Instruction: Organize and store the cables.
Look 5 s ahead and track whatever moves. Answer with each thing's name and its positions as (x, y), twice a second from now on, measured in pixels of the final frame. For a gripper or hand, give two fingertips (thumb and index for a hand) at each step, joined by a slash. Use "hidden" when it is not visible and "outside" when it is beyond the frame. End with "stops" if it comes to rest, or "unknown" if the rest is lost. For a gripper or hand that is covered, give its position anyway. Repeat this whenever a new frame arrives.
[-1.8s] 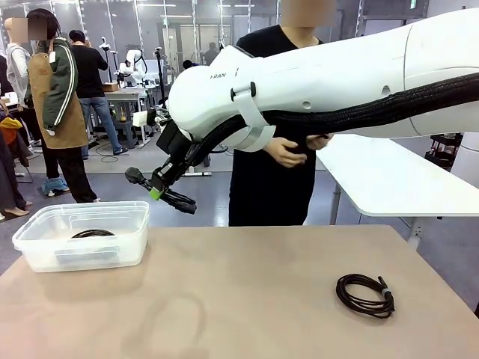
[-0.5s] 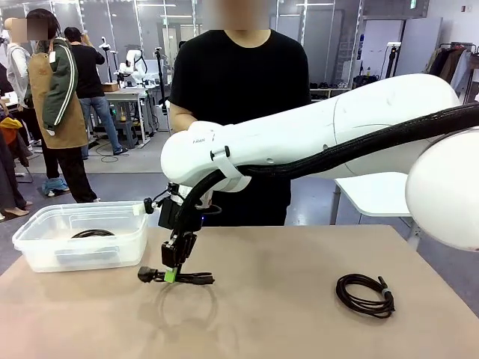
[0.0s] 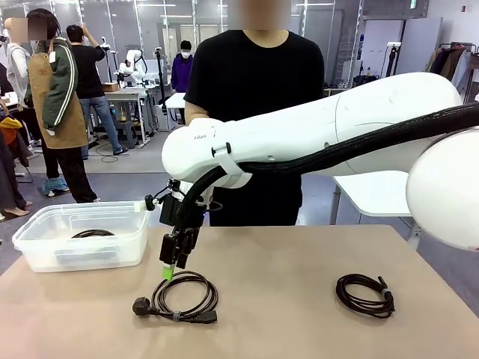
black power cord with plug: (178, 299) (178, 299) (178, 299) (178, 299) (178, 299) (178, 299) (178, 299) (178, 299) (176, 291) (134, 229) (91, 195)
coiled black USB cable with silver connector: hidden hidden (273, 137) (266, 127) (266, 124) (265, 120) (264, 118) (261, 120) (261, 120) (265, 123) (266, 127)
hand on the left: outside outside (272, 132)/(275, 136) (264, 117)/(267, 120) (264, 117)/(268, 120) (262, 112)/(266, 116) (261, 109)/(264, 116) (257, 115)/(261, 118) (259, 116)/(263, 113) (262, 117)/(265, 117) (263, 121)/(266, 123)
hand on the right: outside outside outside (272, 123)/(272, 129) (266, 114)/(269, 119) (264, 108)/(265, 112) (263, 111)/(266, 116) (260, 111)/(262, 116) (260, 114)/(260, 120) (265, 118)/(264, 124) (266, 122)/(264, 129)
robot's left gripper: outside/(0, 247) (16, 267)/(26, 239) (84, 265)/(91, 237) (158, 308)/(164, 273) (166, 340)/(174, 303) (173, 329)/(180, 295) (179, 325)/(181, 312) (178, 318)/(178, 317) (175, 312)/(176, 307) (133, 236)/(136, 232) (74, 193)/(76, 190)
robot's right gripper: (183, 264)/(168, 274) (220, 235)/(204, 244) (273, 231)/(261, 239) (314, 228)/(298, 237) (311, 214)/(293, 223) (296, 225)/(279, 235) (300, 220)/(282, 231) stops

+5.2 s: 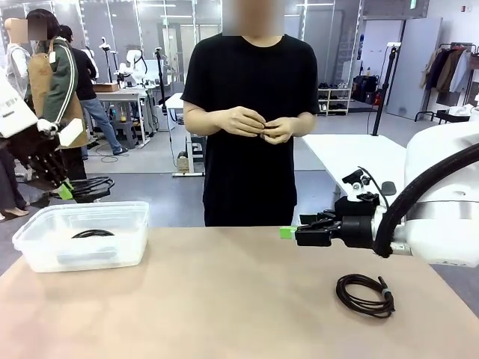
black power cord with plug: (77, 191) (79, 228) (85, 242) stops
coiled black USB cable with silver connector: (266, 129) (266, 131) (266, 133) (269, 137) (273, 140) (276, 141) (277, 143) (279, 148) (280, 153) (282, 159) (270, 168)
hand on the left: (262, 123)/(265, 126) (260, 127)/(263, 129) (259, 131)/(262, 132) (262, 134)/(266, 137) (266, 137)/(269, 141) (268, 138)/(272, 141) (269, 138)/(272, 144) (270, 144)/(272, 151) (270, 150)/(272, 159) (270, 157)/(271, 167) (257, 167)/(260, 177)
hand on the right: (265, 125)/(263, 132) (263, 126)/(264, 133) (261, 129)/(260, 137) (265, 133)/(264, 141) (269, 138)/(268, 144) (271, 138)/(270, 145) (273, 140)/(272, 147) (279, 145)/(277, 152) (286, 150)/(284, 157) (292, 155)/(290, 162) (280, 162)/(278, 169)
robot's left gripper: (70, 199)/(72, 196) (75, 231)/(77, 228) (69, 229)/(81, 213) (68, 227)/(80, 210) (69, 227)/(81, 210) (69, 227)/(81, 210) (69, 221)/(81, 204) (43, 190)/(60, 171) (4, 214)/(27, 186) (1, 220)/(23, 191) (2, 219)/(24, 191)
robot's right gripper: (299, 221)/(281, 231) (299, 221)/(281, 231) (299, 221)/(281, 231) (299, 221)/(281, 231) (299, 221)/(281, 231) (299, 221)/(281, 231) (300, 221)/(282, 232) (341, 219)/(322, 233) (398, 209)/(379, 224) (415, 225)/(389, 242) (423, 268)/(384, 275)

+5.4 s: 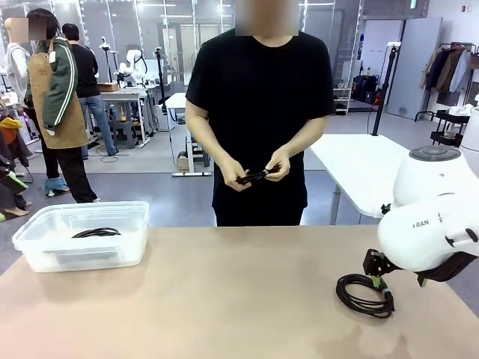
coiled black cable with grey strap: (365, 295) (365, 295) (365, 295) (365, 295) (364, 290) (363, 285) (365, 278) (368, 283) stops
coiled black USB cable with silver connector: (257, 176) (254, 200) (281, 223) (316, 245) (324, 246) (332, 247) stops
hand on the left: (245, 176)/(249, 185) (242, 201)/(239, 211) (267, 216)/(263, 225) (299, 228)/(296, 237) (254, 227)/(250, 237) (210, 227)/(204, 236) (195, 224)/(189, 234) (206, 222)/(201, 232) (221, 216)/(218, 224) (232, 209)/(228, 216) (219, 206)/(216, 213)
hand on the right: (267, 168)/(266, 176) (264, 188)/(271, 196) (286, 202)/(295, 210) (314, 215)/(324, 221) (304, 213)/(311, 221) (295, 212)/(298, 220) (285, 214)/(287, 222) (287, 213)/(289, 221) (297, 209)/(298, 217) (306, 204)/(306, 211) (295, 205)/(296, 212)
robot's right gripper: (418, 285)/(377, 283) (413, 295)/(373, 291) (412, 294)/(374, 289) (395, 294)/(385, 293) (391, 292)/(385, 291) (385, 285)/(384, 285) (371, 238)/(371, 238) (345, 231)/(344, 231) (345, 232)/(344, 232) (359, 234)/(337, 233) (388, 256)/(362, 255)

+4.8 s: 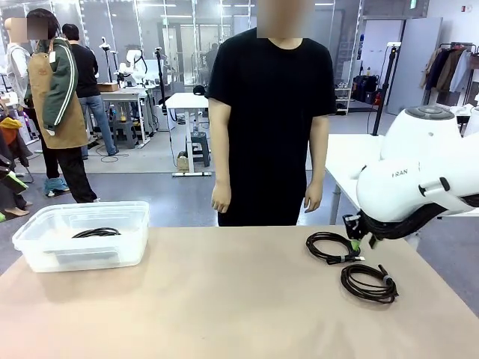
coiled black cable with grey strap: (369, 284) (369, 284) (369, 284) (369, 284) (366, 280) (357, 267) (323, 250) (267, 248) (228, 262) (223, 280) (225, 282)
coiled black USB cable with silver connector: (334, 248) (334, 248) (334, 248) (334, 248) (334, 248) (331, 245) (322, 245) (316, 250) stops
hand on the left: (228, 205)/(224, 212) (206, 206)/(204, 214) (177, 208)/(175, 215) (181, 211)/(179, 218) (194, 212)/(191, 219) (203, 212)/(201, 220) (205, 212)/(203, 220) (202, 211)/(199, 219) stops
hand on the right: (305, 205)/(305, 212) (281, 205)/(281, 212) (245, 213)/(245, 220) (253, 210)/(254, 217) (265, 209)/(266, 215) (274, 208)/(275, 215) (275, 209)/(276, 215) (273, 209)/(274, 216) outside outside outside
robot's right gripper: (377, 245)/(350, 244) (410, 272)/(374, 270) (414, 280)/(378, 277) (394, 282)/(386, 281) (387, 281)/(387, 281) (384, 277)/(378, 276) (353, 247)/(347, 246) (290, 248)/(284, 247) (249, 263)/(244, 262) (256, 273)/(234, 271) (267, 268)/(239, 266)

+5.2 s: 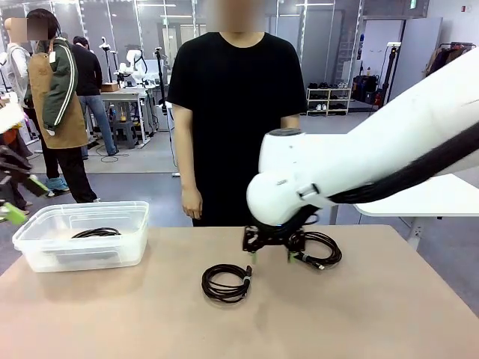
coiled black cable with grey strap: (226, 283) (226, 283) (226, 283) (226, 283) (226, 283) (226, 283) (226, 283) (223, 281) (218, 262) (182, 217) (112, 200)
robot's left gripper: (23, 220)/(44, 194) (114, 224)/(123, 206) (206, 241)/(194, 230) (255, 261)/(228, 252) (258, 266)/(229, 259) (259, 279)/(229, 274) (246, 285)/(241, 284) (243, 283)/(240, 283) (243, 278)/(239, 277) (220, 211)/(215, 211) (136, 190)/(131, 190)
robot's right gripper: (286, 262)/(254, 261) (359, 254)/(325, 252) (423, 251)/(396, 254) (449, 247)/(435, 262) (452, 254)/(445, 274) stops

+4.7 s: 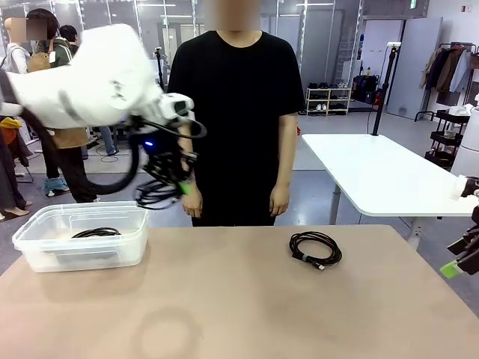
coiled black cable with grey strap: (159, 194) (81, 204) (93, 217) (105, 230) (111, 233) stops
robot's left gripper: (189, 193)/(184, 194) (111, 200)/(107, 200) (105, 215)/(94, 217) (110, 216)/(96, 219) (115, 214)/(89, 220) (114, 213)/(87, 219) (114, 213)/(87, 220) (114, 211)/(88, 218) (77, 194)/(54, 196) (22, 216)/(13, 211) outside

